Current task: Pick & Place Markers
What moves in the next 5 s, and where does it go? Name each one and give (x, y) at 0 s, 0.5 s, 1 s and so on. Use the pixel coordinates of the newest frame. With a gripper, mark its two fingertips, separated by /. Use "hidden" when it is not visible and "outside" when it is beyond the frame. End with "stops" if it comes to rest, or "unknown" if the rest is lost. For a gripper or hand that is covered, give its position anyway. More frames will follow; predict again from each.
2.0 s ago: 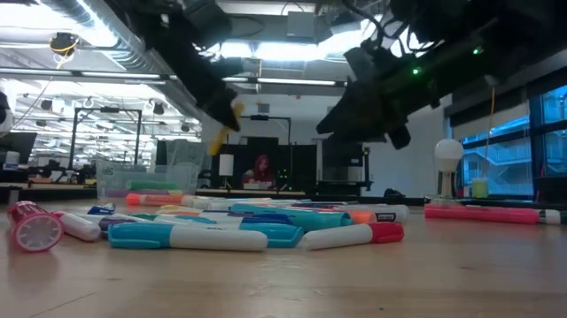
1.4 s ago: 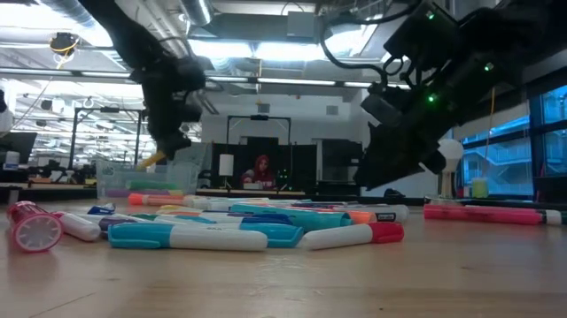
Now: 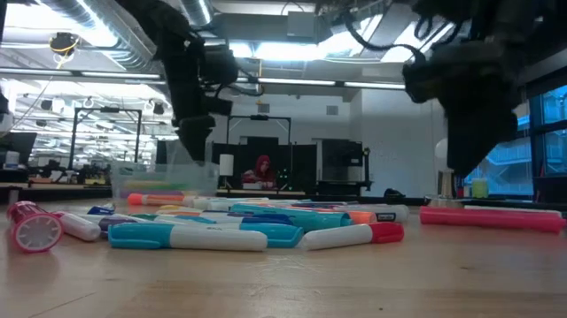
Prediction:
pink highlighter: (492, 218) (498, 220) (501, 221) (429, 191) (347, 127) (285, 60) (290, 48) stops
robot's left gripper: (197, 161)/(200, 165) (186, 141)/(190, 146) (199, 129)/(202, 130) (194, 165)/(199, 167) (220, 145)/(222, 139) (254, 101)/(248, 90) (292, 72)/(288, 58) (295, 64)/(293, 59) (296, 63)/(294, 55) (297, 58)/(294, 49) (306, 60)/(304, 53)
robot's right gripper: (452, 170)/(459, 177) (486, 233)/(485, 228) (483, 247)/(483, 244) (396, 185)/(399, 184) (311, 122)/(315, 124) (278, 43)/(279, 50) (283, 38)/(284, 44) (282, 39)/(283, 45) (282, 39)/(283, 45) (282, 38)/(283, 44) (282, 35)/(283, 41)

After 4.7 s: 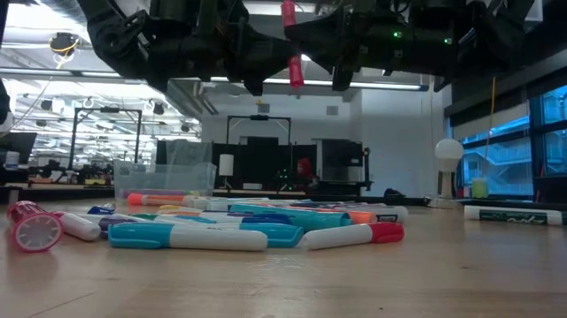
pink highlighter: (292, 43) (289, 54) (209, 113) (168, 175) (162, 188) stops
green Expo marker: (516, 216) (516, 216) (516, 216) (516, 216) (516, 216) (516, 216) (508, 213) (484, 154) hidden hidden hidden
robot's left gripper: (301, 54)/(300, 48) (305, 62)/(303, 58) (195, 130)/(196, 133) (156, 160)/(155, 167) (165, 148)/(168, 155) (190, 141)/(193, 143) (190, 135)/(192, 137) (196, 127)/(199, 130) (192, 134)/(196, 138) (199, 129)/(204, 133) (199, 129)/(204, 133)
robot's right gripper: (283, 36)/(283, 42) (282, 37)/(282, 44) (298, 80)/(311, 92) (294, 64)/(302, 81) (335, 132)/(344, 138) (480, 189)/(487, 187) (530, 230)/(535, 225) (482, 160)/(486, 160) outside outside outside

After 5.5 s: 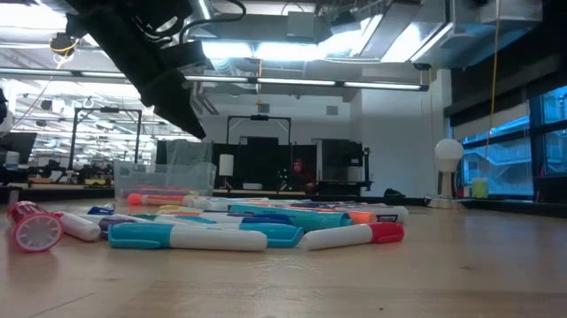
white and purple marker: (369, 209) (369, 209) (369, 209) (386, 210) hidden hidden hidden hidden hidden hidden hidden
blue-capped marker: (322, 206) (322, 206) (322, 206) (322, 206) (322, 206) (322, 206) (322, 206) (322, 206) (322, 206) (331, 206) (355, 187)
robot's right gripper: (557, 83)/(564, 86) (373, 158)/(359, 157) (379, 215)/(365, 211) (391, 237)/(385, 235) (445, 118)/(447, 119) outside outside outside (321, 146)/(316, 146) (342, 215)/(333, 211) (347, 226)/(345, 225)

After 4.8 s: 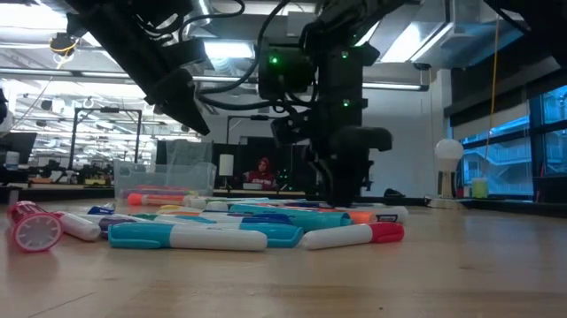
blue-capped marker: (340, 207) (377, 156) (527, 60) hidden hidden hidden hidden hidden hidden hidden hidden
robot's right gripper: (348, 236)/(343, 233) (373, 167)/(373, 166) (564, 58)/(563, 61) outside outside outside outside (453, 100)/(462, 95) (279, 78)/(296, 96) (288, 113)/(301, 120) (292, 156)/(299, 156)

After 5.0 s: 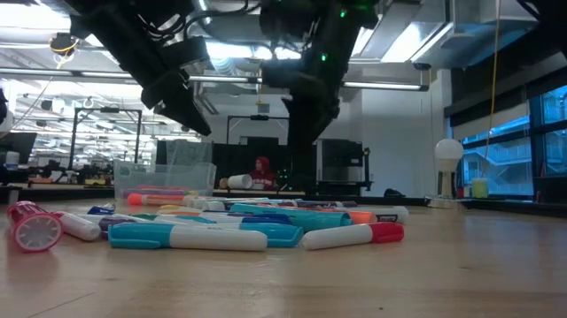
white dry-erase marker: (320, 205) (327, 205) (338, 205) (447, 130) (556, 55) hidden hidden hidden hidden hidden hidden
robot's left gripper: (208, 130)/(209, 134) (202, 135)/(203, 139) (202, 136)/(202, 140) (210, 134)/(209, 134) (241, 155)/(241, 155) (251, 166)/(252, 166) (248, 167)/(248, 168) (249, 166)/(249, 167) (250, 165)/(249, 167) (250, 164)/(250, 166) (252, 154)/(251, 154)
robot's right gripper: (292, 156)/(299, 156) (318, 212)/(315, 207) (329, 211)/(330, 210) (355, 113)/(360, 115) outside outside outside (372, 152)/(374, 155) (392, 216)/(383, 212) (392, 231)/(392, 230) (434, 124)/(439, 125)

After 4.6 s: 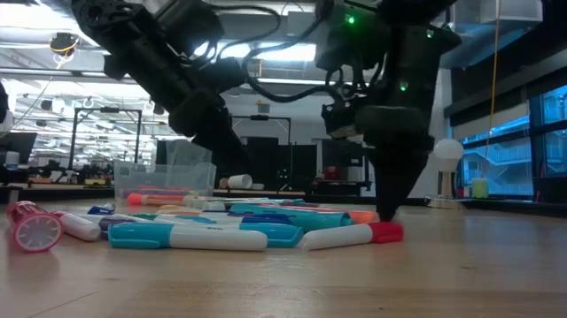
robot's left gripper: (251, 161)/(251, 162) (252, 154)/(252, 154) (252, 154)/(251, 155) (253, 153)/(252, 154) (253, 154)/(252, 156) (251, 183)/(258, 183) (256, 207)/(259, 208) (258, 204)/(258, 204) (251, 143)/(251, 143) (235, 128)/(235, 128) (232, 132)/(232, 132)
robot's right gripper: (391, 225)/(392, 224) (471, 87)/(477, 88) outside outside outside outside outside (424, 102)/(449, 95) (373, 111)/(395, 105) (337, 114)/(358, 111) (310, 123)/(332, 120)

